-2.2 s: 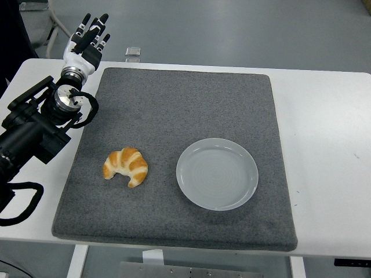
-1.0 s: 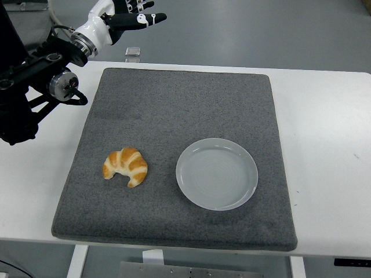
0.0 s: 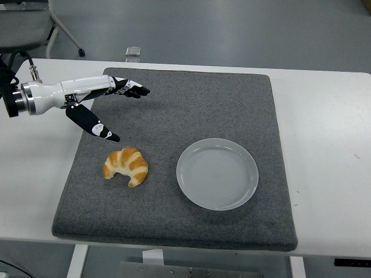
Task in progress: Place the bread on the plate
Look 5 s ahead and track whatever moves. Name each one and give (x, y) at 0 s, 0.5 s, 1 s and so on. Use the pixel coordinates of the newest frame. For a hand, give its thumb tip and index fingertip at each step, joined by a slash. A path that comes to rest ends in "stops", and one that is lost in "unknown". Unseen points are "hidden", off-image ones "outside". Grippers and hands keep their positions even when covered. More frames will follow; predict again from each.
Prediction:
croissant bread: (126, 166) (126, 166) (126, 166) (126, 166) (126, 166) (126, 166) (126, 165) (127, 158) (131, 130) (138, 59) (161, 17)
black and white robot hand: (119, 140)/(149, 92) (106, 172)/(143, 130) (111, 172)/(146, 134) (119, 177)/(154, 143) (122, 180)/(156, 148) (124, 180)/(155, 154) (126, 176)/(149, 161) (128, 168)/(148, 156) (132, 140)/(153, 128) (139, 71)/(162, 56) (161, 32)/(190, 14)

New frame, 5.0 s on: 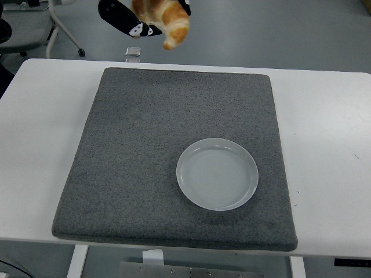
croissant bread: (161, 17) (219, 31) (251, 95) (244, 142) (231, 171) (223, 178) (221, 178) stops
black and white robot hand: (161, 32)/(190, 14) (217, 47)/(251, 31) (247, 107)/(280, 98) (240, 150)/(268, 146) (227, 175)/(252, 173) (217, 182)/(241, 181) (215, 182)/(239, 181) (214, 182)/(251, 172) (228, 169)/(279, 140) (251, 94)/(282, 62) outside

